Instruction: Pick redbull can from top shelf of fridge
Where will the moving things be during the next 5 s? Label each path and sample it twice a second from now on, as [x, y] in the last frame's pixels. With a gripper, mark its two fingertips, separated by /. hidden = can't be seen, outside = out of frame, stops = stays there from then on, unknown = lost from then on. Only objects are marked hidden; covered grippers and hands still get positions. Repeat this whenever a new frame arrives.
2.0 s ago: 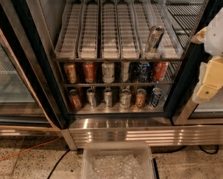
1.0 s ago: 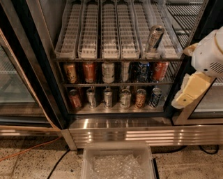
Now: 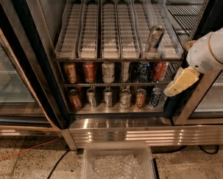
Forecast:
yellow two-finger gripper: [166, 93]/[183, 47] [161, 91]/[185, 48] [157, 78]/[191, 44] [155, 61]/[195, 35] [152, 57]/[194, 33] [149, 56]/[191, 34] [144, 55]/[186, 34] [140, 53]/[183, 34] [139, 51]/[180, 34] [138, 49]/[177, 34] [136, 46]/[174, 33]

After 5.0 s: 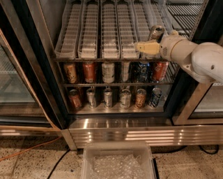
silver Red Bull can: [154, 41] [153, 41] [153, 40] [153, 40] [153, 39] [155, 34] [157, 25] [157, 25] [155, 30] [152, 36] [151, 41]
yellow two-finger gripper: [136, 46]/[174, 33] [138, 41]/[163, 33] [142, 40]/[160, 34] [144, 40]/[160, 34] [144, 38]/[160, 33] [145, 34]/[161, 28] [147, 23]/[165, 18] [146, 24]/[164, 19] [145, 28]/[163, 22] [141, 35]/[160, 28] [140, 40]/[156, 31]

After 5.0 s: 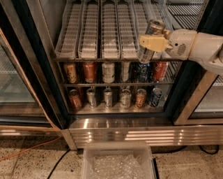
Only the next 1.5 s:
silver Red Bull can: [151, 41] [148, 45] [146, 49] [144, 51]
yellow two-finger gripper: [140, 40]/[156, 31] [137, 44]/[153, 34] [135, 48]/[150, 37] [133, 51]/[148, 39]

